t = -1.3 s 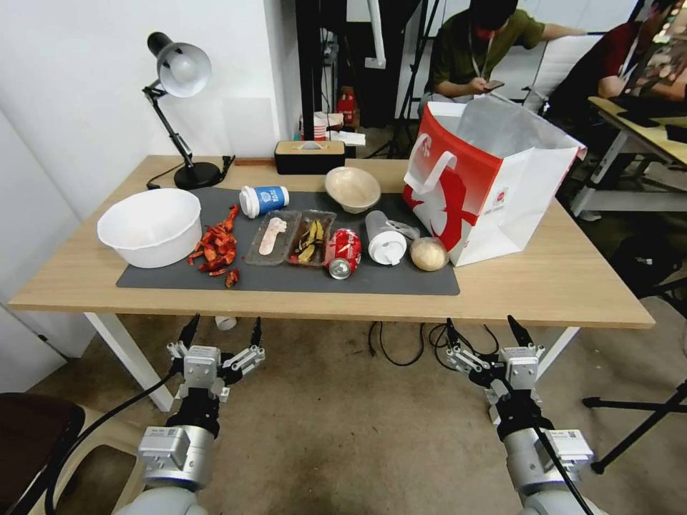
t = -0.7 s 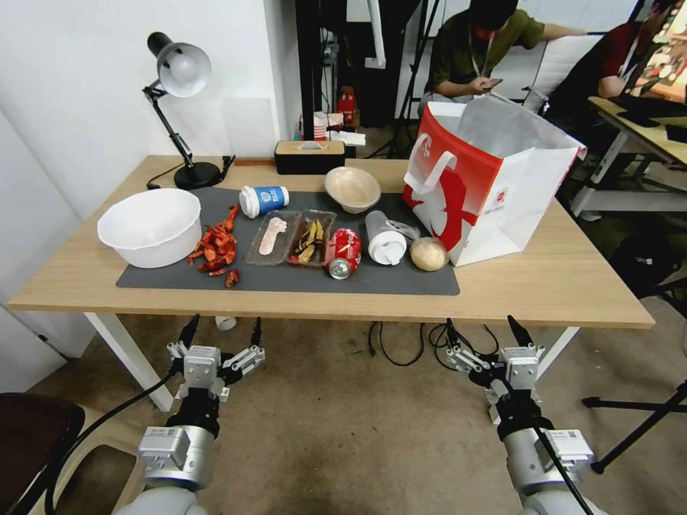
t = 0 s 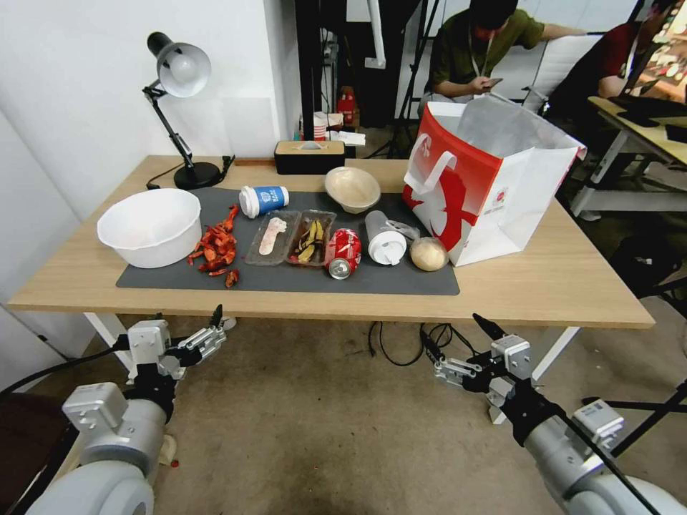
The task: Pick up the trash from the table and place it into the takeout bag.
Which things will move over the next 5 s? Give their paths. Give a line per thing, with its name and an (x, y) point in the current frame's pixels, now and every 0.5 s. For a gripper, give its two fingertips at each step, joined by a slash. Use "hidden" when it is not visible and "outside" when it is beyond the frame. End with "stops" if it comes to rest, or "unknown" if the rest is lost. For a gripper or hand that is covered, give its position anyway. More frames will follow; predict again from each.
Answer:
bun in clear plastic bag: (426, 251) (426, 251) (426, 251) (426, 251) (426, 251) (425, 251) (424, 250) (422, 250) (419, 251) (418, 252) (459, 198)
robot's left gripper: (162, 314)/(220, 306) (168, 319)/(225, 311) (172, 317)/(228, 310) (166, 316)/(223, 309) (164, 316)/(223, 312) (173, 322)/(229, 317) (170, 320)/(227, 315) stops
robot's right gripper: (473, 314)/(422, 331) (454, 313)/(409, 336) (451, 286)/(408, 314) (448, 253)/(412, 280) (451, 233)/(412, 249) (454, 236)/(416, 252) (442, 242)/(406, 258) (438, 244)/(401, 259) (437, 248)/(403, 262) (427, 254)/(410, 260) (428, 251)/(425, 253)

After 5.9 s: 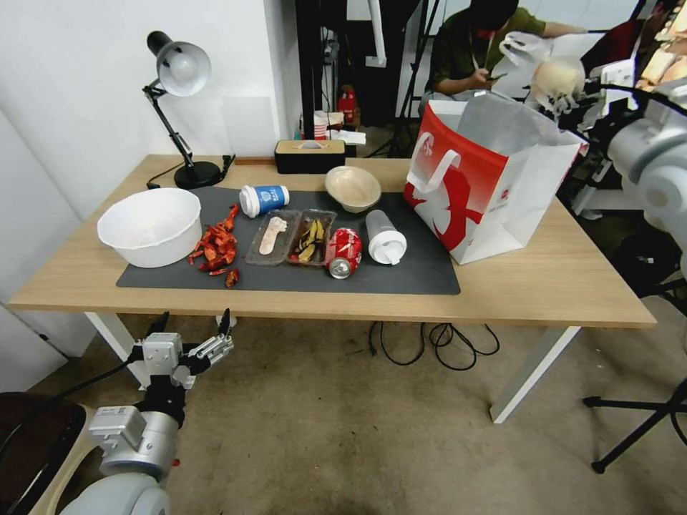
bun in clear plastic bag: (552, 75) (534, 85) (508, 135) hidden hidden hidden hidden hidden hidden hidden hidden
robot's right gripper: (559, 81)/(554, 82) (552, 88)/(533, 94) (561, 89)/(510, 107) (545, 57)/(488, 74) (523, 236)/(467, 263) (531, 306)/(478, 312) (525, 320)/(475, 322) (522, 323)/(472, 326) (490, 301)/(443, 315) (418, 247)/(379, 273) (418, 206)/(374, 217)

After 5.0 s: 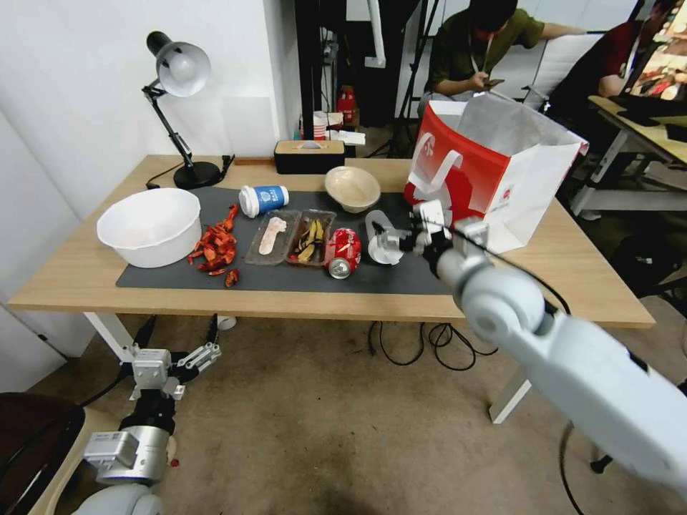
clear plastic cup with white lid: (384, 238) (384, 238) (384, 238) (384, 238) (384, 238) (386, 238) (386, 237) (387, 226) (427, 167) (548, 63) (588, 52)
robot's left gripper: (156, 316)/(215, 315) (160, 317)/(218, 316) (165, 318)/(223, 317) (166, 316)/(222, 315) (163, 313)/(220, 312) (165, 312)/(221, 311) (165, 310)/(221, 310) (163, 309)/(220, 308) (162, 310)/(220, 310) (172, 311)/(229, 312) (174, 309)/(232, 311)
robot's right gripper: (418, 206)/(374, 217) (422, 202)/(378, 204) (415, 222)/(374, 218) (402, 222)/(362, 217) (399, 227)/(360, 221) (404, 235)/(364, 229) (398, 240)/(368, 235) (391, 231)/(376, 228) (424, 159)/(418, 158) (566, 20)/(558, 19) (599, 37)/(590, 39)

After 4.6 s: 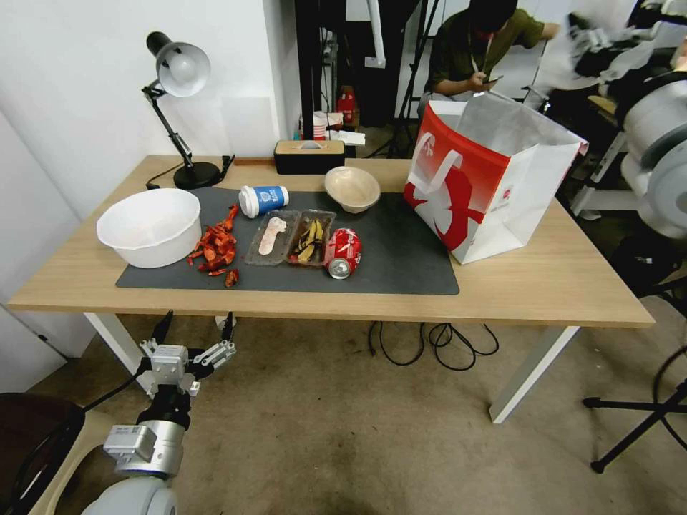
clear plastic cup with white lid: (581, 43) (589, 54) (570, 62) (551, 86) (545, 100) (520, 121) hidden hidden hidden hidden hidden
robot's right gripper: (600, 4)/(591, 5) (595, 35)/(586, 38) (575, 47)/(568, 51) (558, 68)/(553, 70) (559, 82)/(542, 88) (564, 84)/(515, 104) (560, 77)/(499, 98) (509, 143)/(459, 158) (527, 286)/(472, 292) (528, 314)/(475, 312) (523, 315)/(470, 314)

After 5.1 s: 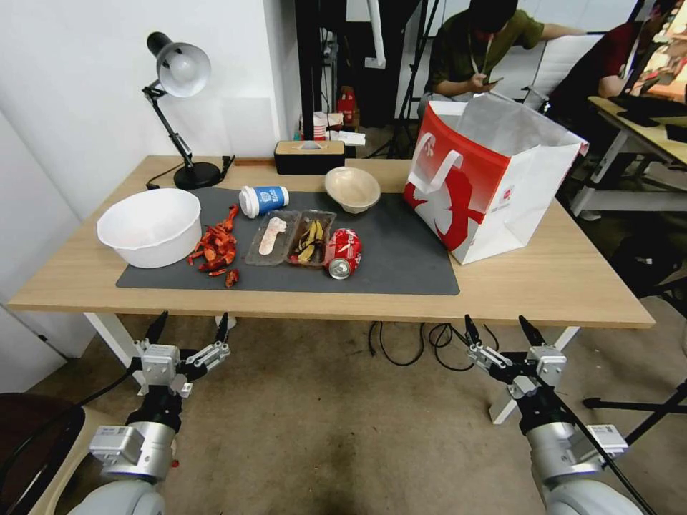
red soda can: (343, 253) (343, 253) (343, 253) (343, 253) (343, 253) (343, 254) (342, 254) (342, 255) (344, 257) (365, 213) (440, 126)
robot's left gripper: (168, 312)/(226, 314) (166, 309)/(224, 310) (158, 311)/(218, 311) (154, 318)/(216, 317) (156, 321)/(217, 319) (155, 318)/(216, 317) (155, 318)/(216, 316) (153, 315)/(215, 313) stops
robot's right gripper: (522, 316)/(469, 315) (474, 291)/(426, 302) (387, 238)/(344, 257) (386, 249)/(345, 244) (377, 245)/(339, 233) (369, 253)/(331, 241) (364, 256)/(333, 245) (356, 259)/(344, 255) (357, 259)/(356, 259) (369, 222)/(369, 222) (470, 103)/(470, 103)

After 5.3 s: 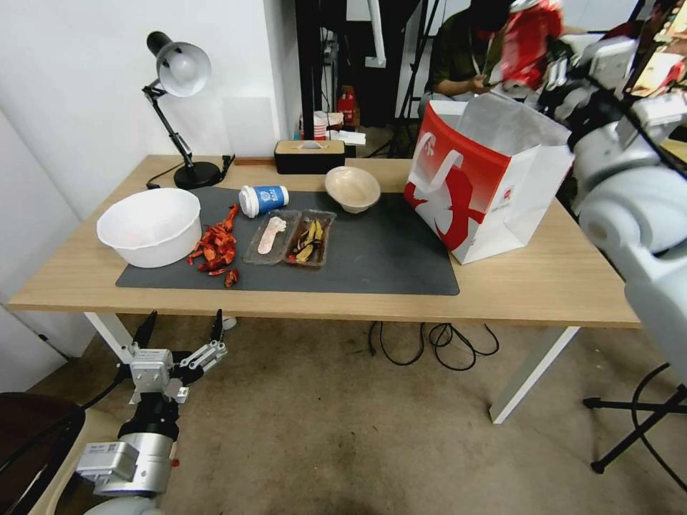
red soda can: (530, 45) (542, 77) hidden hidden hidden hidden hidden hidden hidden hidden hidden
robot's right gripper: (563, 27)/(563, 27) (563, 74)/(563, 74) (555, 97)/(552, 97) (559, 105)/(523, 110) (507, 167)/(454, 182) (490, 303)/(439, 314) (481, 330)/(431, 335) (476, 333)/(426, 338) (470, 337)/(421, 341) (431, 304)/(384, 326) (393, 226)/(351, 262)

